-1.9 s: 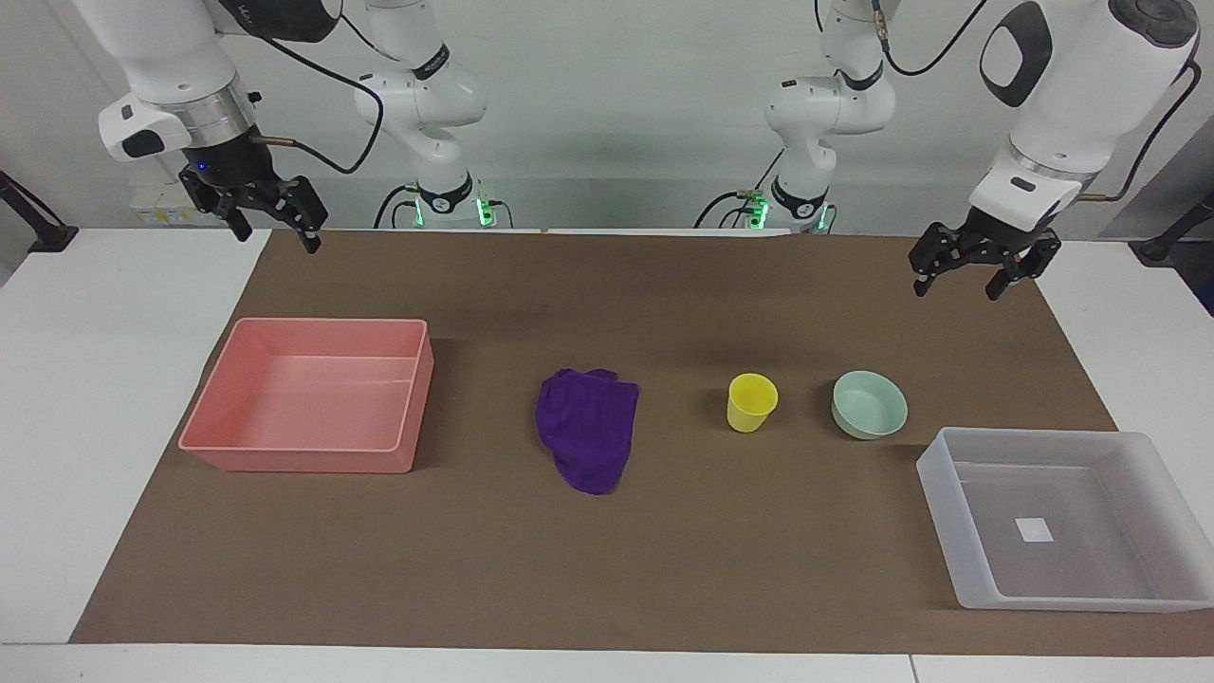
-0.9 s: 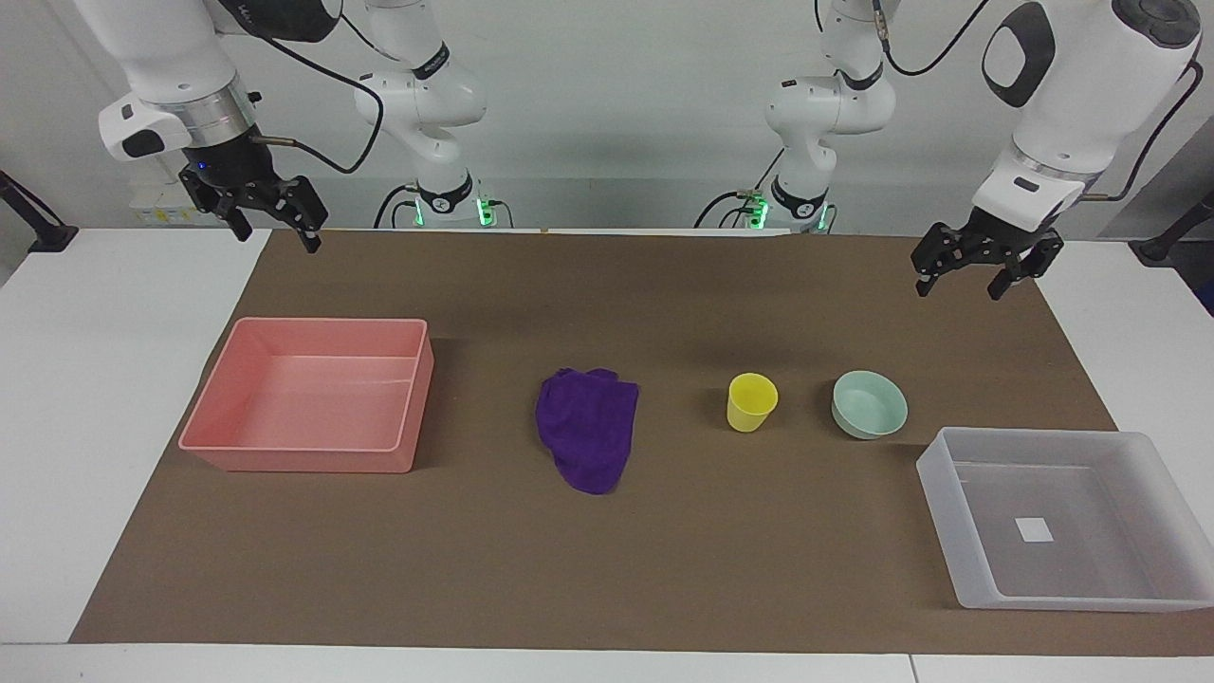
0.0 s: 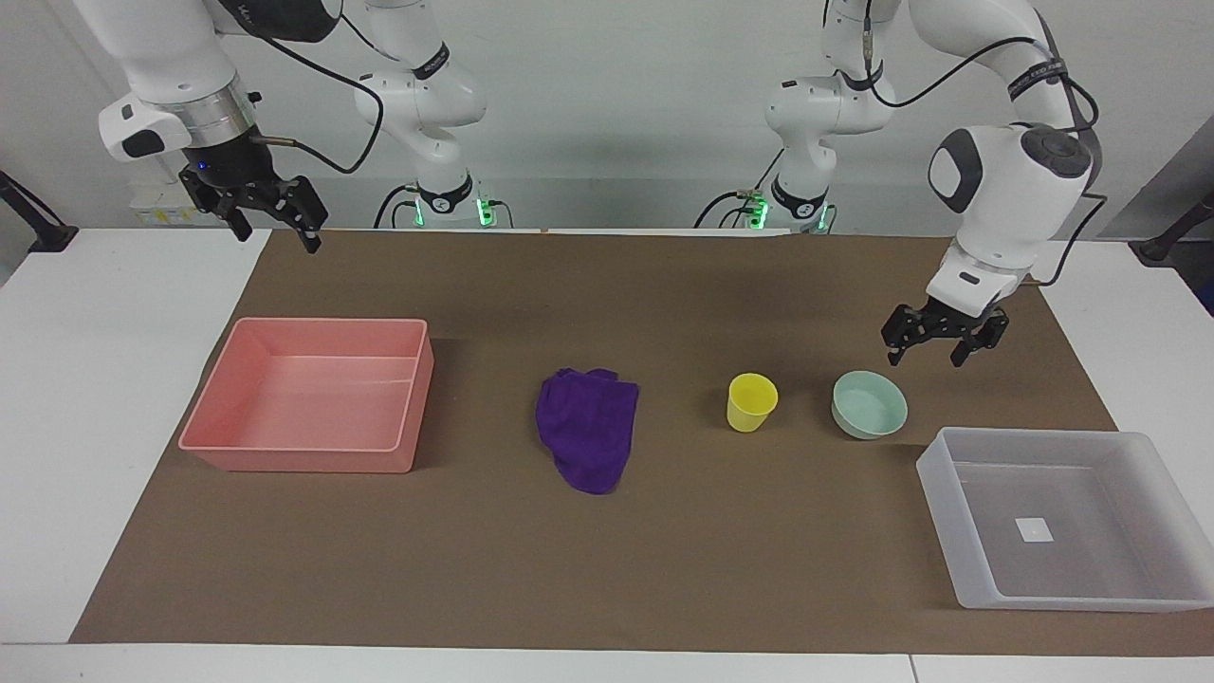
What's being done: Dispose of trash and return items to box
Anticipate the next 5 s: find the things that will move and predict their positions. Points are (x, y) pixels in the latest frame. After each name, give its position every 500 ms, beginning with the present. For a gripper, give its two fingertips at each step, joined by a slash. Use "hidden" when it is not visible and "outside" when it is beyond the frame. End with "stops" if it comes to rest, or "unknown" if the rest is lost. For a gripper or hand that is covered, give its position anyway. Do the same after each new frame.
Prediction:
purple cloth: (588, 427) (588, 427) (588, 427) (588, 427) (588, 427) (588, 427) (588, 428) (588, 429) (584, 427) (547, 405) (482, 365)
mint green bowl: (869, 404) (869, 404) (869, 404) (864, 404) (894, 402) (957, 427) (1032, 489) (1064, 519) (1041, 524) stops
robot's left gripper: (896, 362)/(954, 363) (889, 396)/(942, 394) (873, 408)/(924, 407) (885, 411)/(896, 411) (922, 395)/(924, 395) (986, 420)/(988, 420) (1079, 490)/(1081, 489) (1100, 513)/(1102, 512) (1070, 521)/(1072, 520) (1064, 516)/(1096, 509) (1038, 461)/(1102, 456)
robot's right gripper: (249, 237)/(312, 248) (252, 237)/(316, 248) (267, 248)/(330, 257) (354, 294)/(416, 298) (456, 350)/(514, 353) (525, 395)/(580, 396) (554, 413)/(605, 409) (551, 410)/(599, 406) (571, 402)/(584, 401) (548, 373)/(553, 372) (482, 327)/(488, 328)

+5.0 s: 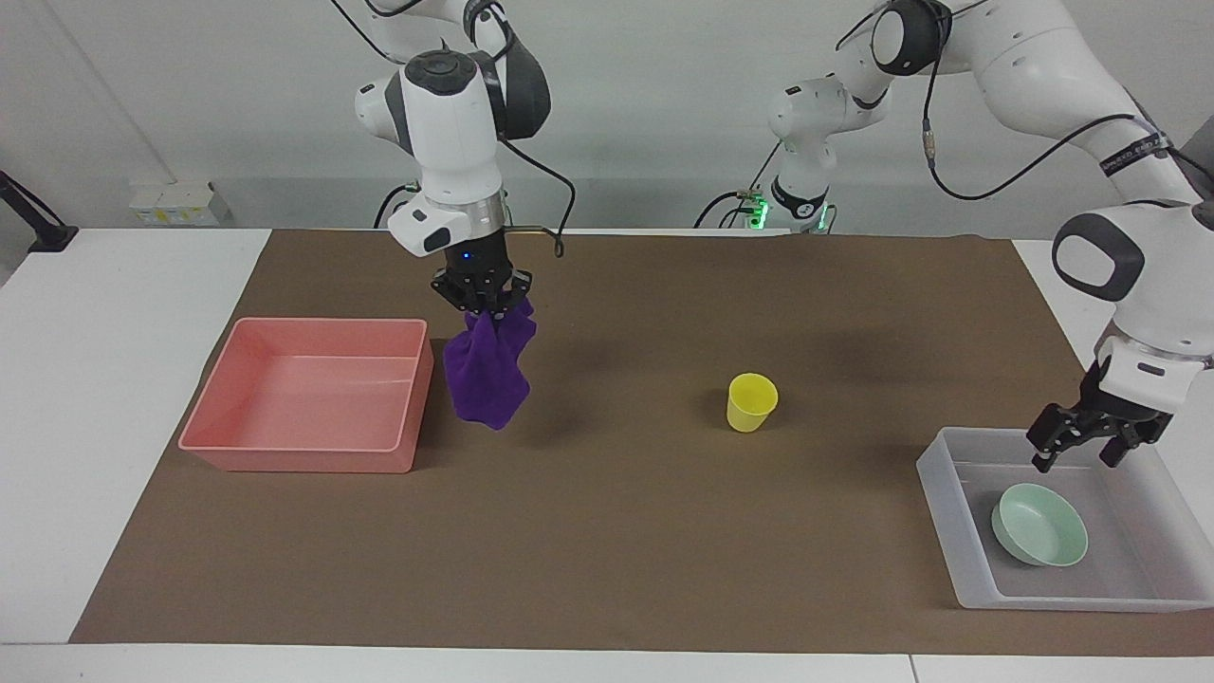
purple cloth: (488, 366) (372, 351) (313, 352) (315, 373) (317, 397) (327, 405) stops
yellow cup: (751, 402) (751, 402) (751, 402) (751, 402) (760, 407) (865, 426) (1014, 455) (1054, 491) (1039, 504) stops
robot's left gripper: (1042, 464)/(1105, 459) (899, 429)/(960, 428) (779, 414)/(834, 416) (757, 407)/(796, 408) (776, 411)/(778, 411) (881, 425)/(882, 425) (1044, 452)/(1046, 452) (1086, 490)/(1088, 490) (1061, 501)/(1067, 499) (1044, 489)/(1095, 481) (959, 411)/(1025, 412)
robot's right gripper: (486, 329)/(491, 329) (374, 310)/(380, 310) (306, 315)/(312, 316) (318, 345)/(323, 346) (314, 373)/(319, 374) (311, 380)/(343, 387) (320, 370)/(374, 378) (281, 308)/(341, 318) (254, 245)/(320, 254) (248, 219)/(317, 225) (252, 220)/(321, 226)

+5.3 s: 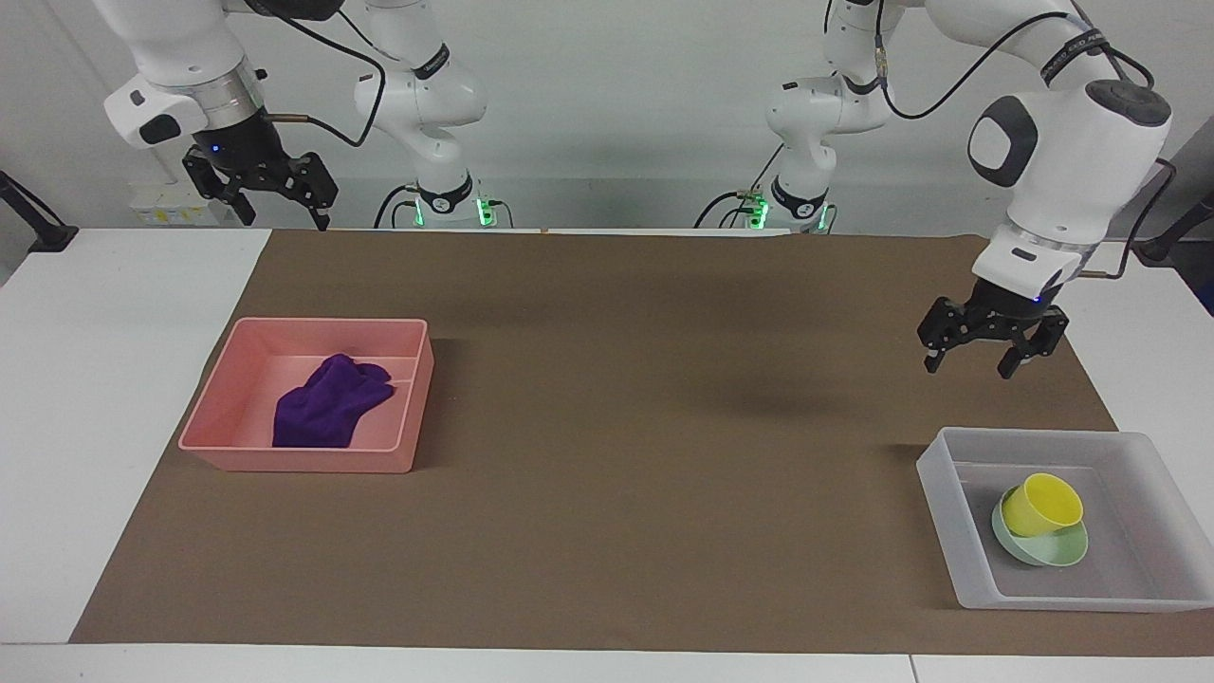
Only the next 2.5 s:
robot's left gripper: (935, 368)/(1003, 373) (923, 306)/(992, 313) (932, 269)/(1003, 277) (921, 262)/(992, 270) (940, 252)/(1009, 258) (928, 248)/(998, 255)

